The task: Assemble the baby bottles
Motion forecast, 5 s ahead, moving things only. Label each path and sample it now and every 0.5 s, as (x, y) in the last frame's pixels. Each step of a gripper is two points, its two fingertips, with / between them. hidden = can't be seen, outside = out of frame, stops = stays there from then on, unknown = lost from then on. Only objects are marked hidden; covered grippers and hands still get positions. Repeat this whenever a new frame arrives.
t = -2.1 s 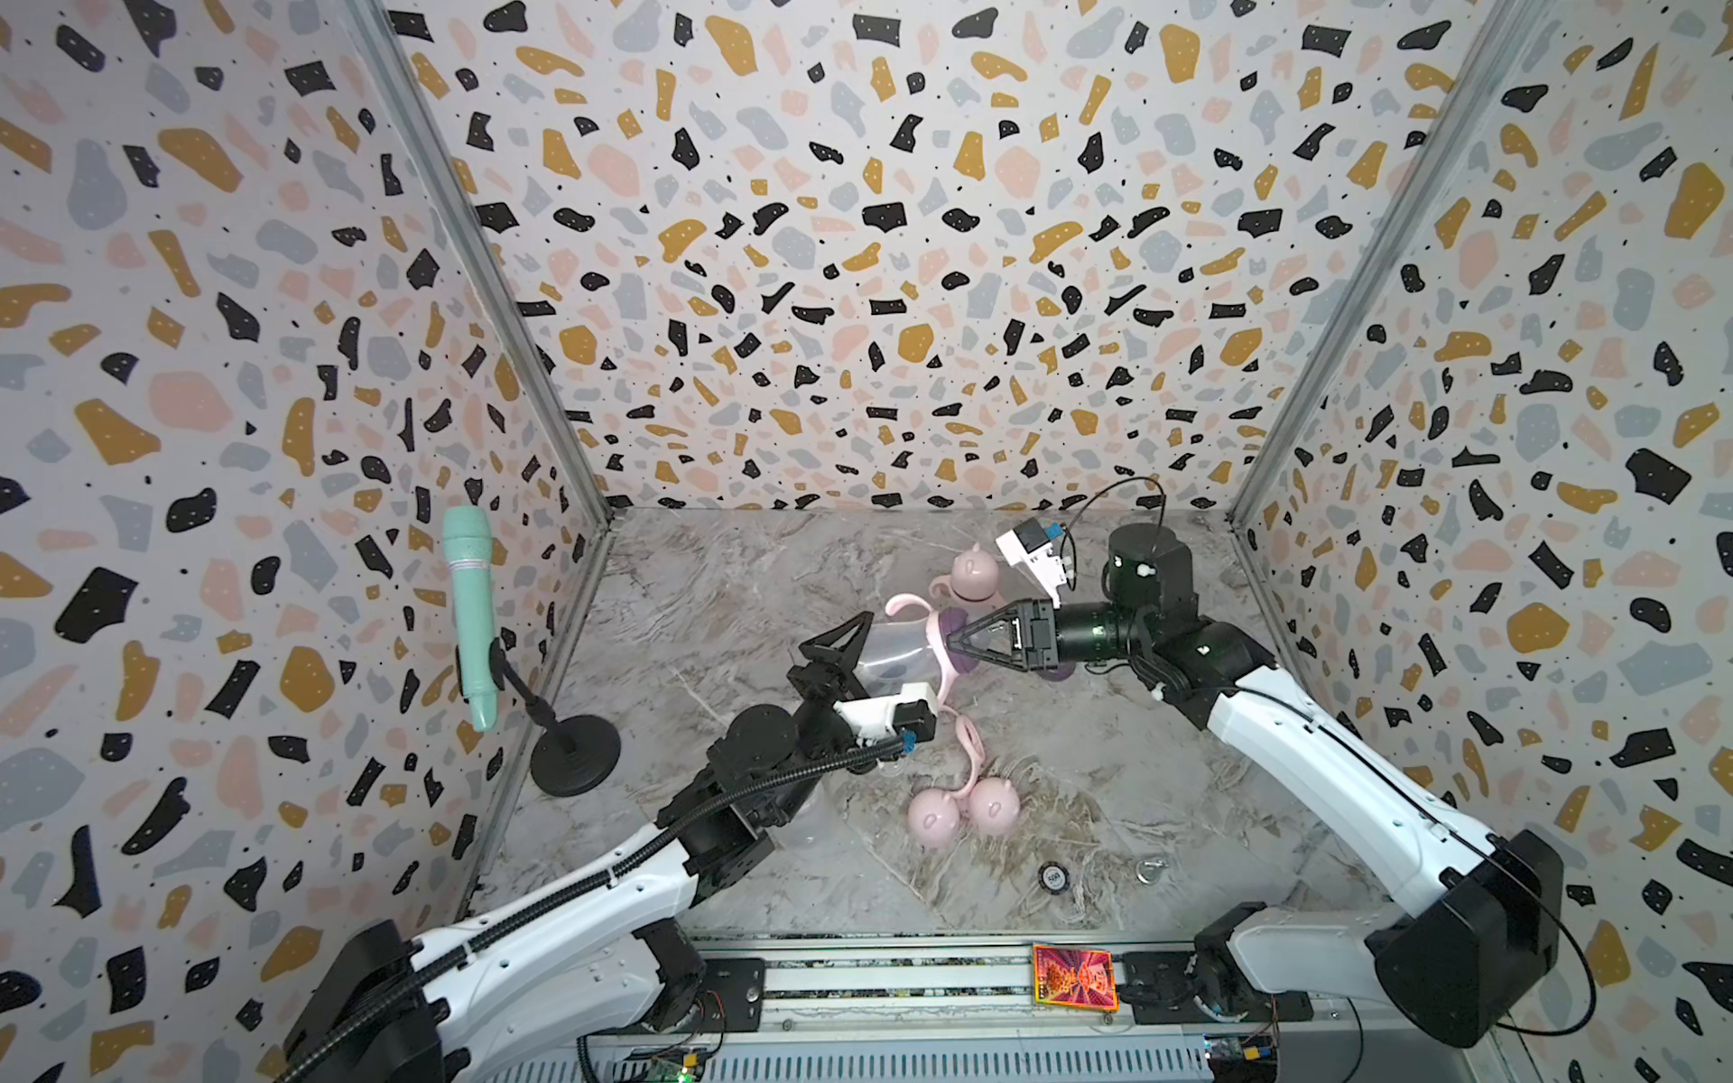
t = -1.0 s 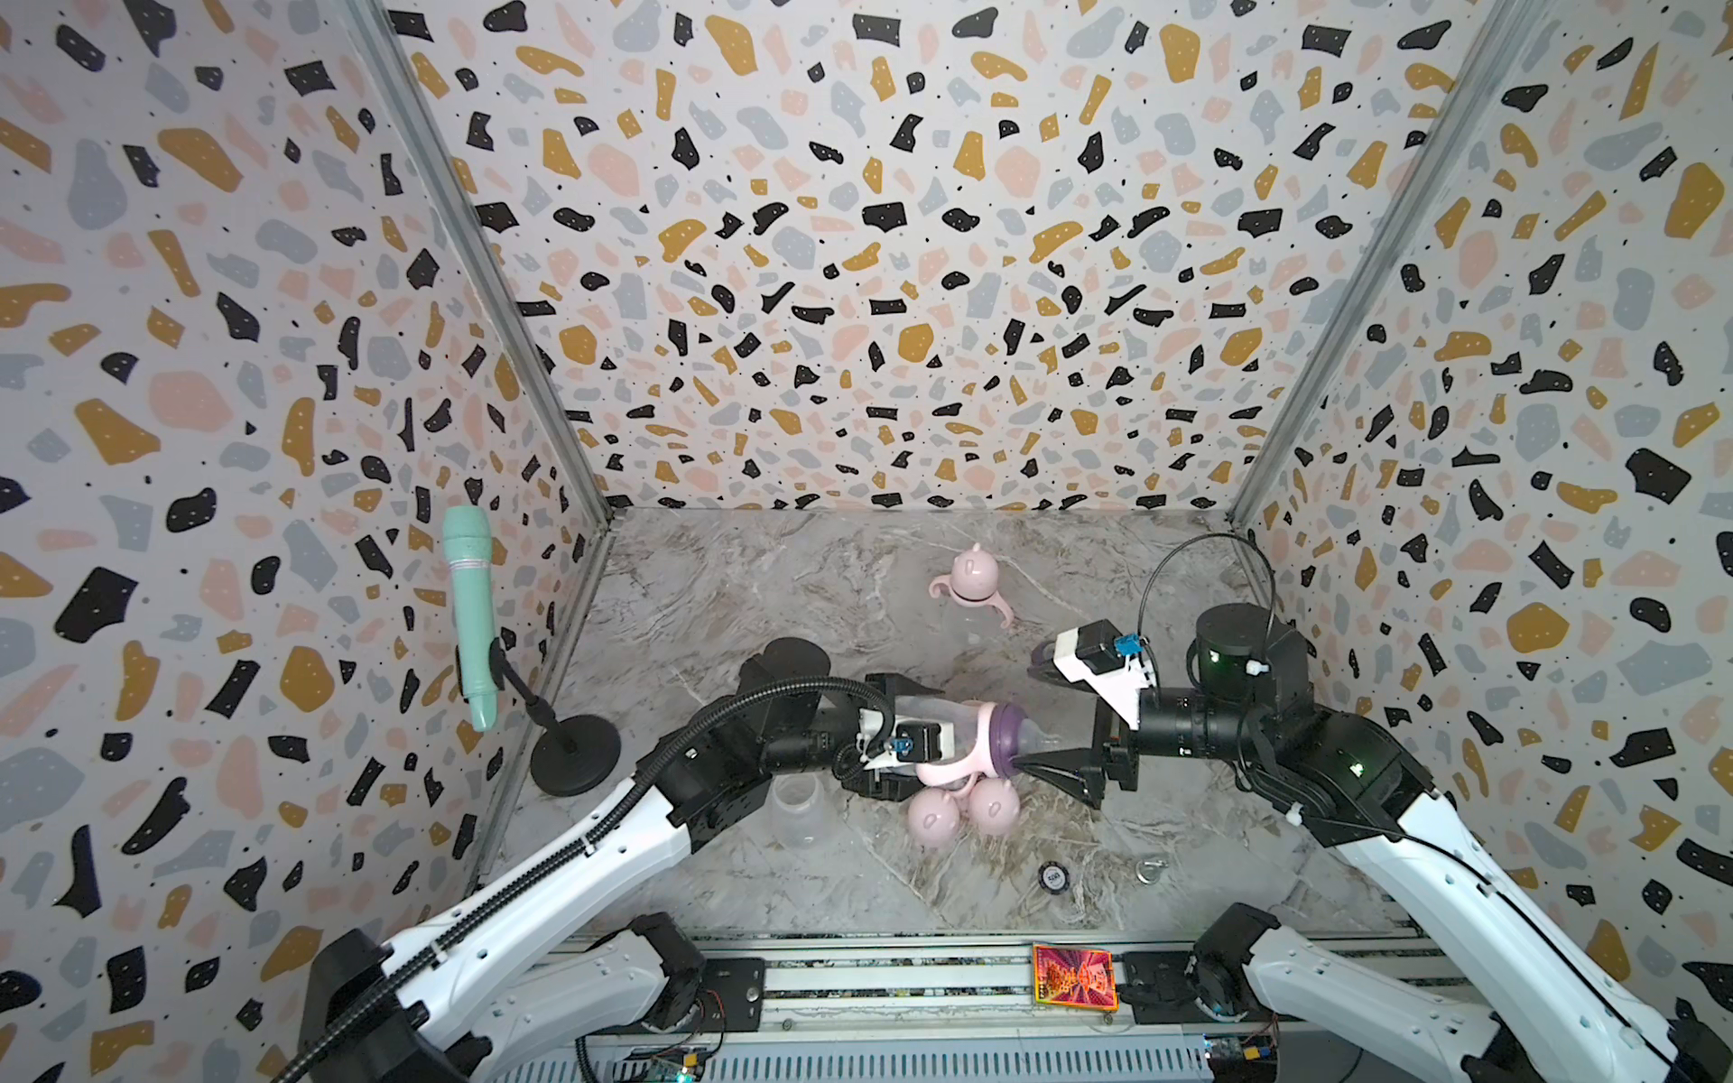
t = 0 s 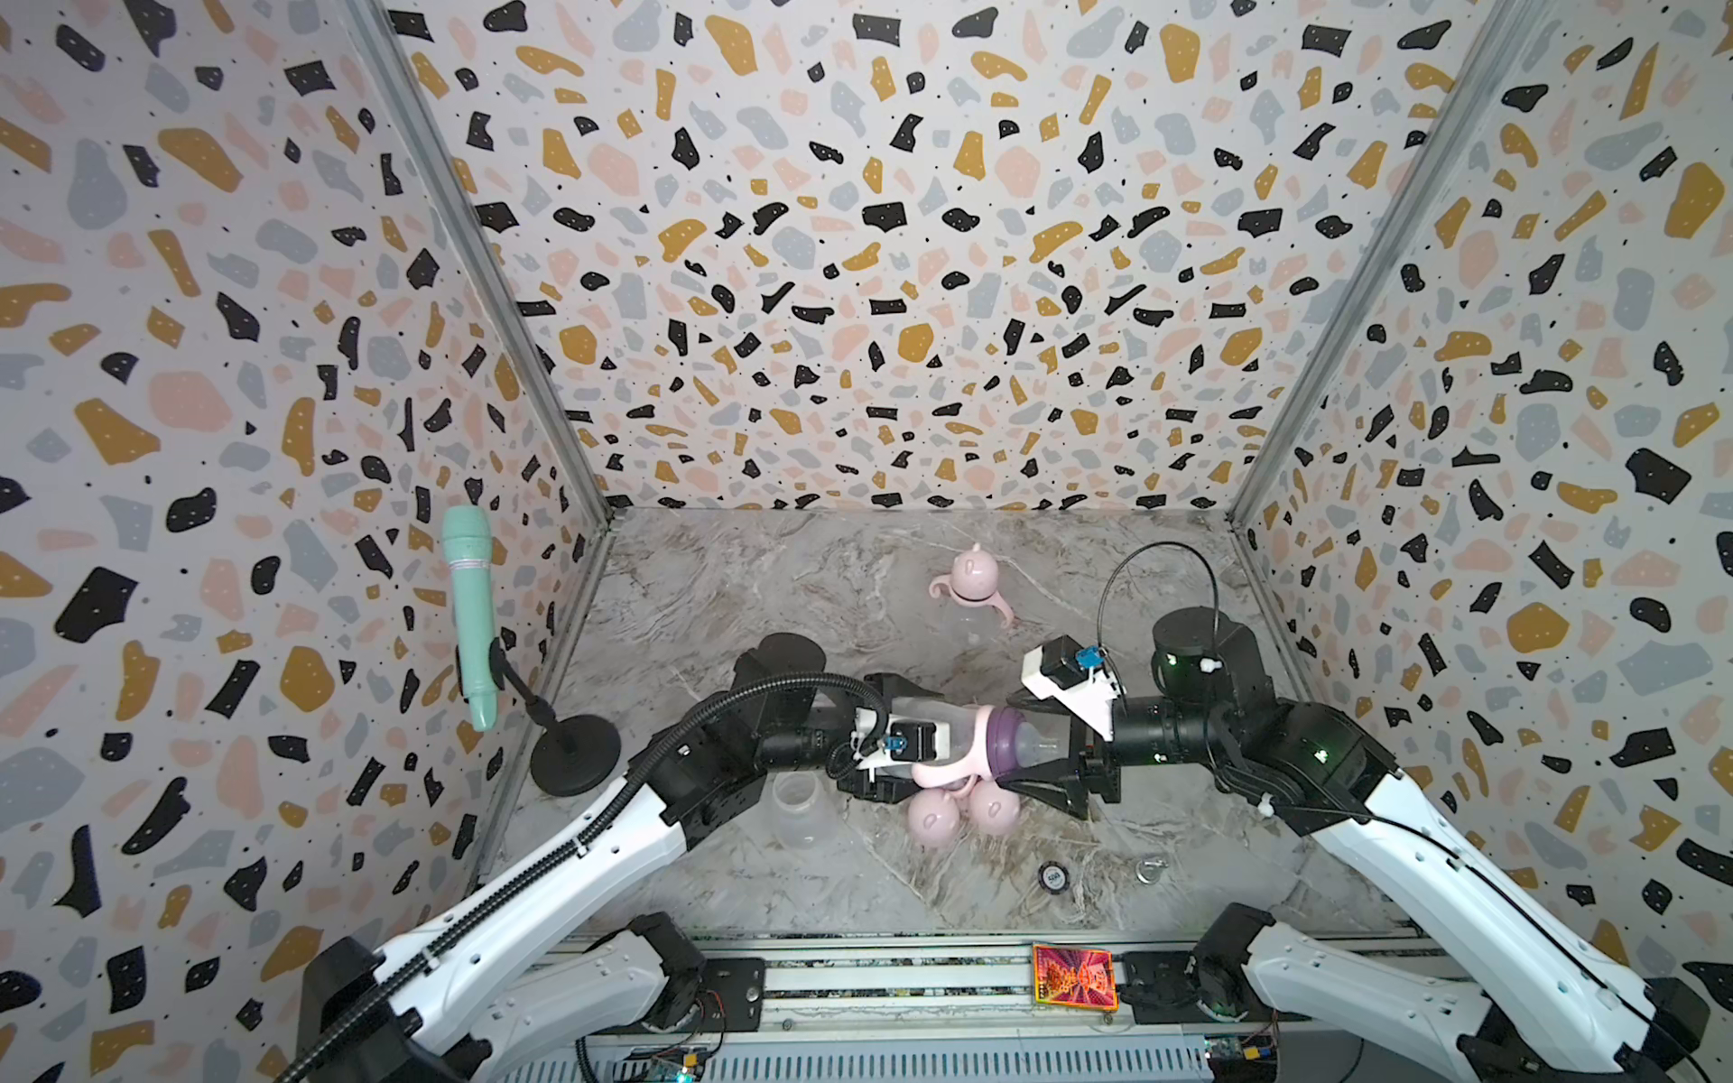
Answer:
baby bottle with pink handles and purple collar: (959, 739) (954, 730) (950, 720) (940, 698) (929, 676) (931, 668) (967, 709) (976, 723) (978, 707) (995, 659) (1070, 615)
robot's left gripper: (942, 701)/(942, 774) (943, 703)/(943, 777) (923, 678)/(936, 746) (880, 634)/(909, 689) (852, 624)/(876, 667) (892, 626)/(917, 687) (953, 688)/(959, 762) (971, 697)/(969, 774) (972, 685)/(971, 781) (896, 639)/(940, 721) (786, 621)/(864, 664)
robot's right gripper: (997, 778)/(1008, 704) (994, 779)/(1000, 716) (982, 745)/(987, 694) (952, 684)/(957, 647) (937, 651)/(947, 641) (993, 683)/(1017, 620) (996, 740)/(996, 645) (979, 769)/(968, 684) (974, 752)/(969, 678) (973, 679)/(989, 623) (1073, 581)/(1114, 568)

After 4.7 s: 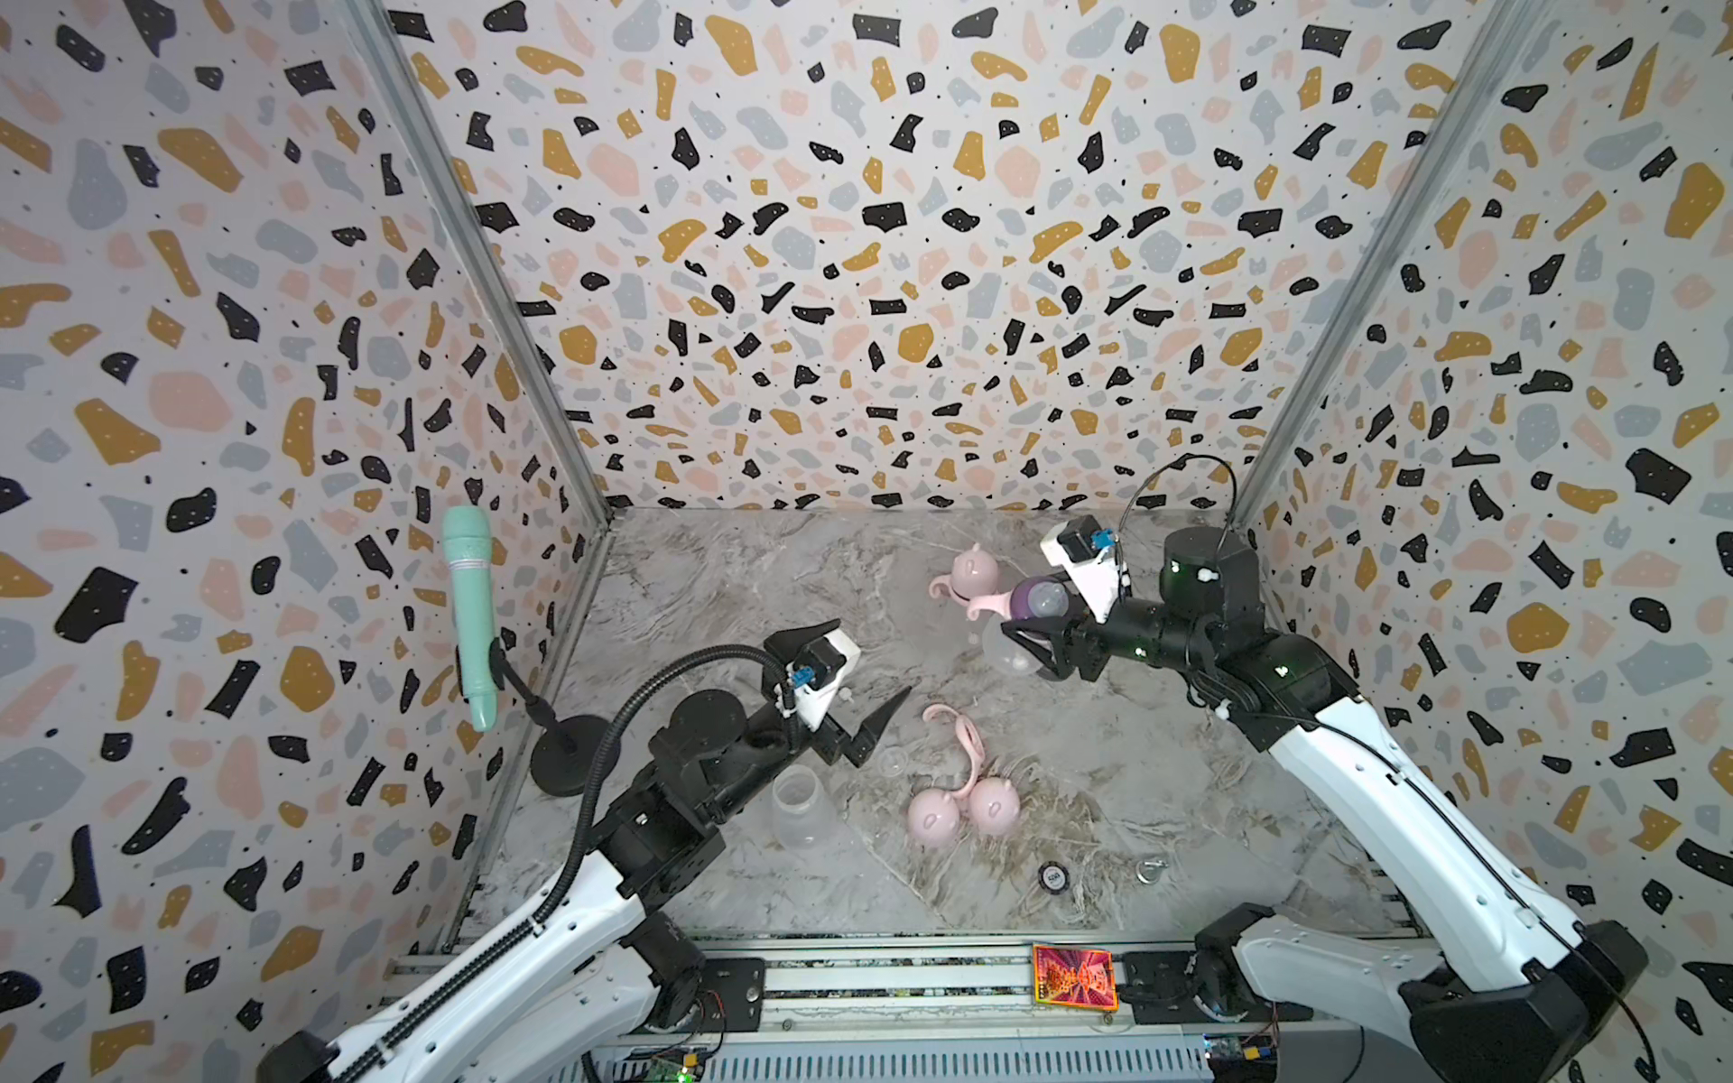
baby bottle with pink handles and purple collar: (1029, 617) (1097, 613) (1119, 606) (1116, 601) (1116, 601) (1116, 601) (1116, 601) hidden (1116, 601) stops
robot's left gripper: (839, 624)/(904, 687) (772, 619)/(853, 658) (764, 629)/(845, 665) (765, 631)/(846, 667) (766, 631)/(847, 667) (768, 631)/(848, 668) (769, 633)/(848, 669) (756, 638)/(837, 665) (729, 635)/(815, 653) stops
robot's right gripper: (1005, 625)/(1035, 586) (1101, 587)/(1143, 585) (1092, 597)/(1131, 597) (1092, 584)/(1131, 582) (1090, 588)/(1130, 584) (1081, 593)/(1135, 588) (1094, 578)/(1155, 573) (1045, 592)/(1102, 575) (982, 779)/(1024, 747) (976, 815)/(1022, 785) (1001, 798)/(1046, 773)

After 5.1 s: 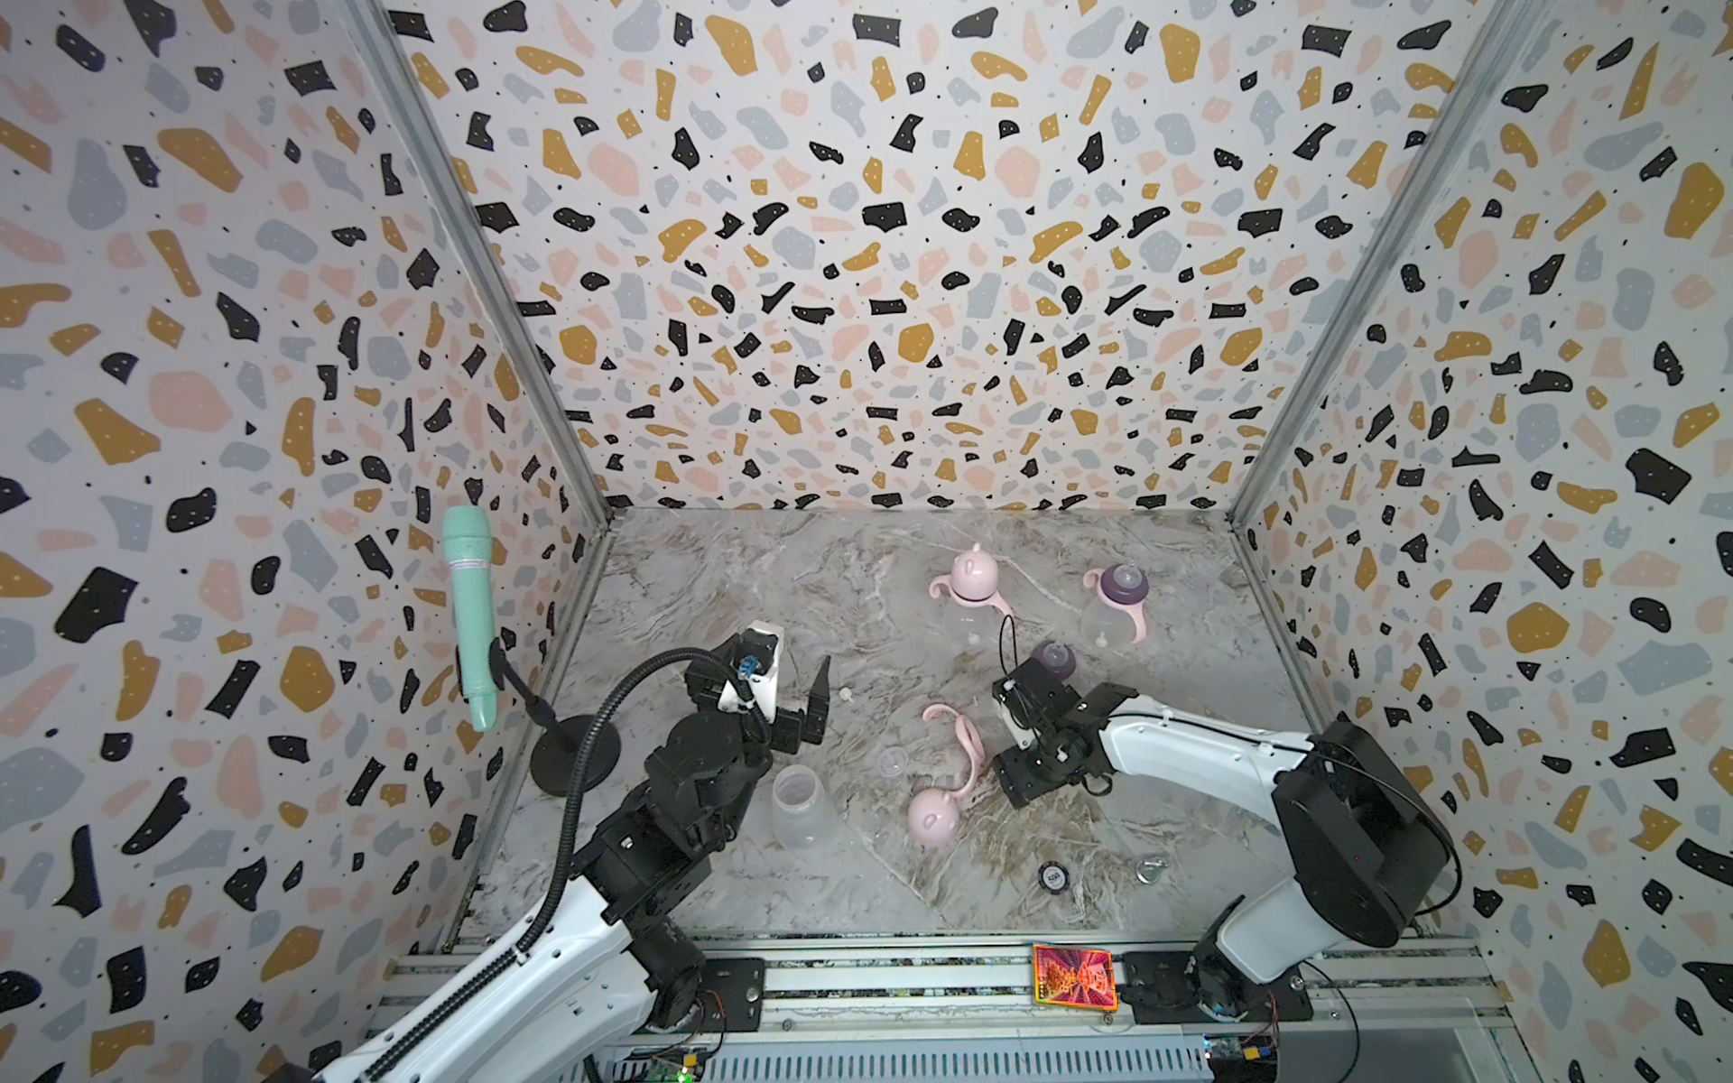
robot's right gripper: (1007, 786)/(1052, 764) (1011, 765)/(1056, 747) (1013, 767)/(1059, 747) (1022, 763)/(1059, 747) (1055, 635)/(1096, 628) (1109, 540)/(1153, 537) (1126, 543)/(1169, 540) (1114, 558)/(1155, 554) (1110, 563)/(1156, 558) (1107, 567)/(1152, 562) (1105, 576)/(1152, 571)

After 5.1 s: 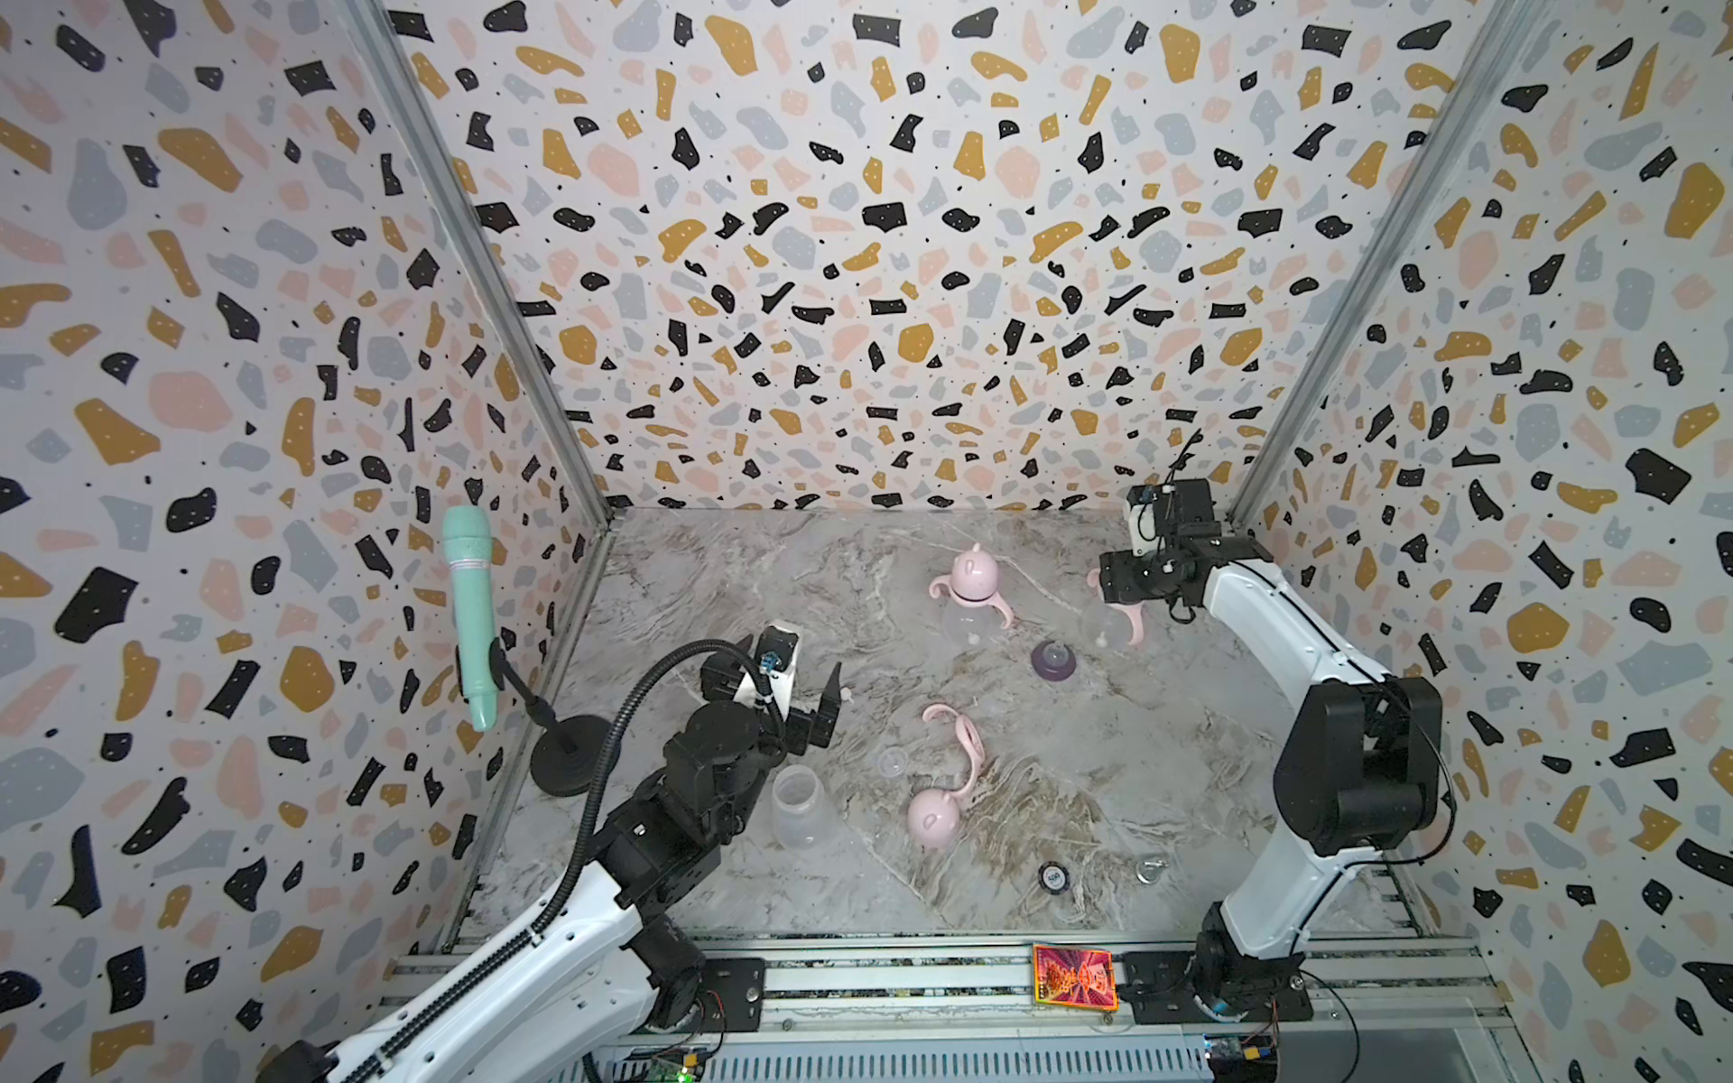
robot's left gripper: (752, 639)/(833, 667) (779, 635)/(856, 665) (886, 532)/(949, 548) (1035, 498)/(1080, 509) (1093, 530)/(1130, 539) (1096, 540)/(1132, 549) stops
robot's right gripper: (1103, 579)/(1153, 574) (1099, 562)/(1158, 557) (1141, 538)/(1176, 538) (1157, 537)/(1179, 539) (1145, 549)/(1160, 550) (1137, 549)/(1151, 550) stops

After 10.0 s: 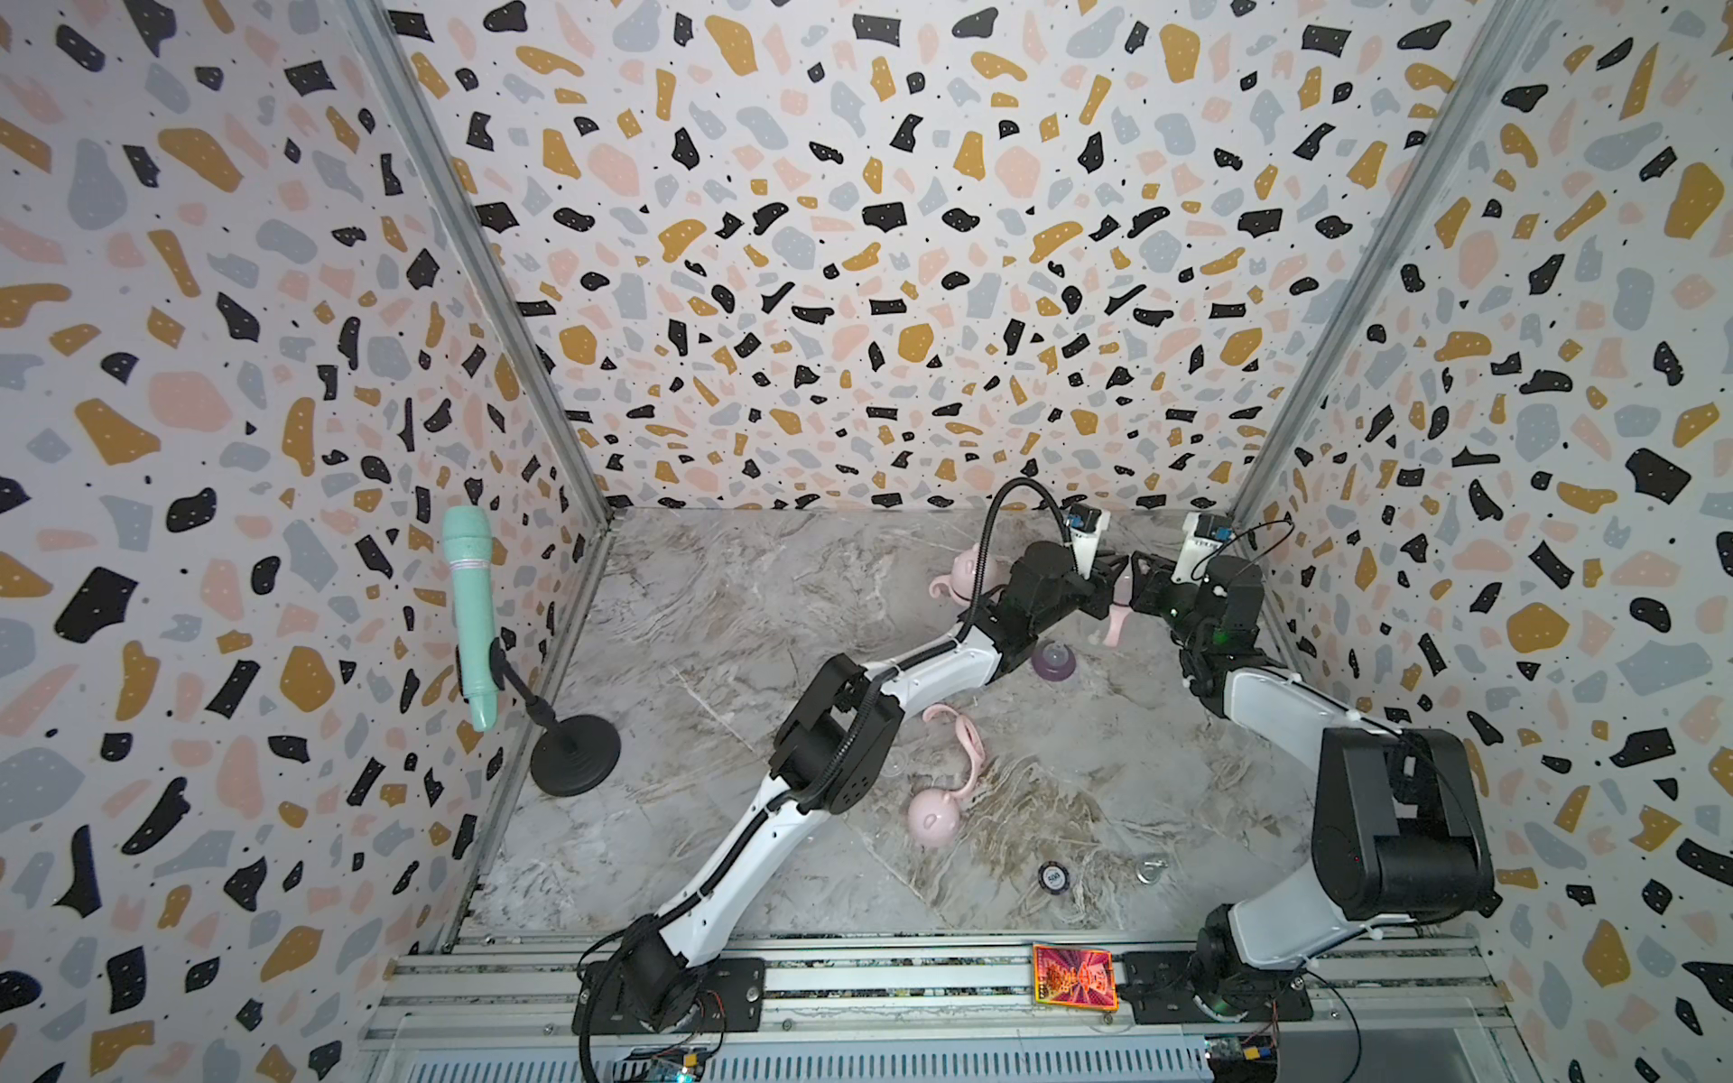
clear bottle body: hidden hidden hidden hidden (796, 801) (796, 801) (796, 801) (796, 801) (796, 801) (793, 804) (836, 761)
robot's left gripper: (1127, 563)/(1138, 568) (1124, 562)/(1138, 569) (1121, 535)/(1143, 547) (979, 513)/(1034, 537) (807, 585)/(881, 605) (763, 621)/(840, 634) (709, 633)/(794, 636) (636, 661)/(722, 643) (617, 689)/(701, 661) (606, 696)/(691, 666) (648, 668)/(731, 658)
robot's right gripper: (1128, 570)/(1142, 573) (1127, 568)/(1141, 571) (1131, 560)/(1144, 564) (1131, 562)/(1144, 565) (1130, 560)/(1147, 565) (1128, 560)/(1160, 568) (1052, 563)/(1098, 546) (873, 783)/(882, 707) (812, 840)/(820, 763) (781, 840)/(793, 776) (796, 802)/(810, 763)

